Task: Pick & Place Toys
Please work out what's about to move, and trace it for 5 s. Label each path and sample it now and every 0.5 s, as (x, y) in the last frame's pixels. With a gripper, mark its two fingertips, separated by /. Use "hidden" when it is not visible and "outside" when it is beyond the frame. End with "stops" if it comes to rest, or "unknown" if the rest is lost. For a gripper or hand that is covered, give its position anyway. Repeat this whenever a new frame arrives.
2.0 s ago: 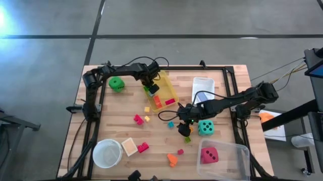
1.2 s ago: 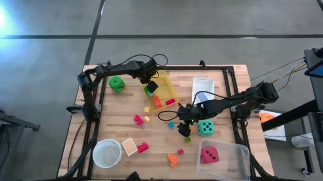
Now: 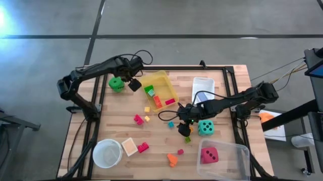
robot's left gripper: (126, 77)/(132, 83) (120, 71)/(126, 78) (120, 70)/(126, 76) (120, 72)/(127, 80) (117, 77)/(124, 85) (116, 81)/(123, 88) (116, 80)/(123, 86) (115, 80)/(122, 86) (115, 80)/(121, 87) stops

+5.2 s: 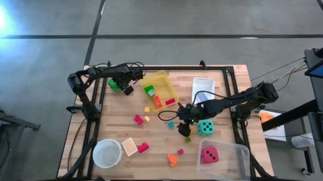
large green die: (116, 84) (116, 85) (120, 88) (125, 95) (128, 102) (130, 105) (131, 105) (131, 104) stops
robot's left gripper: (116, 83)/(119, 86) (116, 83)/(118, 85) (121, 87)/(121, 88) (124, 94)/(124, 94) (127, 103)/(127, 103) (128, 106)/(128, 106) (130, 105)/(133, 108) (128, 100)/(136, 109) (131, 100)/(137, 107) (133, 103)/(139, 112) (134, 101)/(140, 109)

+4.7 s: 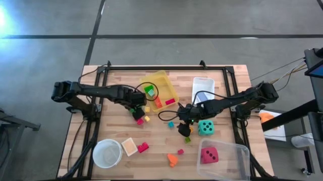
robot's left gripper: (132, 103)/(138, 111) (134, 99)/(141, 107) (133, 98)/(141, 108) (129, 101)/(137, 110) (128, 101)/(136, 110) (127, 102)/(136, 109) (127, 101)/(136, 110) (127, 101)/(136, 109) (127, 100)/(136, 108) (130, 102)/(133, 105) (131, 102)/(133, 105)

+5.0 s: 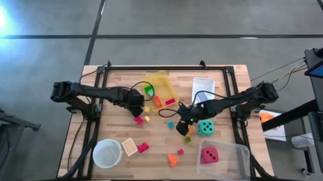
large green die: (135, 103) (140, 111) (145, 118) (150, 127) (155, 131) (159, 134) (159, 135) stops
robot's left gripper: (131, 102)/(133, 105) (131, 104)/(132, 105) (137, 113)/(137, 114) (147, 124)/(147, 124) (153, 128)/(153, 128) (157, 132)/(157, 132) (157, 135)/(157, 135) (156, 137)/(156, 138) (157, 134)/(159, 141) (158, 134)/(160, 142) (158, 139)/(159, 147)
robot's right gripper: (177, 127)/(180, 121) (170, 123)/(173, 116) (166, 122)/(169, 115) (166, 122)/(168, 115) (166, 122)/(168, 115) stops

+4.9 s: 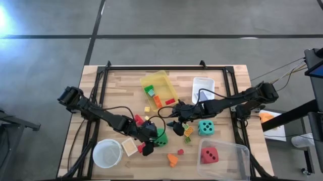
robot's left gripper: (158, 138)/(159, 147) (160, 141)/(161, 149) (159, 142)/(160, 151) (160, 143)/(161, 151) (161, 143)/(161, 152) (152, 130)/(153, 139) (145, 123)/(145, 133) (145, 121)/(145, 130) (141, 118)/(141, 128) (140, 117)/(140, 127) (139, 116)/(139, 126)
robot's right gripper: (167, 125)/(169, 117) (167, 125)/(169, 117) (167, 125)/(169, 117) (167, 125)/(169, 117) (167, 126)/(168, 118) (165, 131)/(165, 122) (167, 144)/(165, 134) (165, 141)/(164, 131) (164, 142)/(163, 132) (165, 144)/(164, 130) (166, 140)/(165, 126)

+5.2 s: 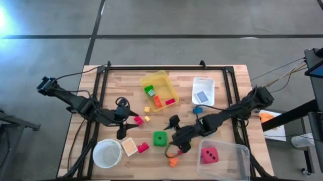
large green die: (160, 138) (160, 138) (160, 138) (159, 138) (157, 138) (154, 137) (154, 136) (160, 139) (167, 139) (175, 140) (188, 143)
robot's right gripper: (169, 143)/(164, 130) (167, 149)/(159, 141) (168, 142)/(157, 139) (166, 140)/(156, 136) (165, 140)/(154, 136) (161, 144)/(159, 140) (159, 144)/(158, 141) (163, 142)/(162, 140) (170, 139)/(170, 138) (180, 139)/(180, 139) (191, 140)/(191, 140)

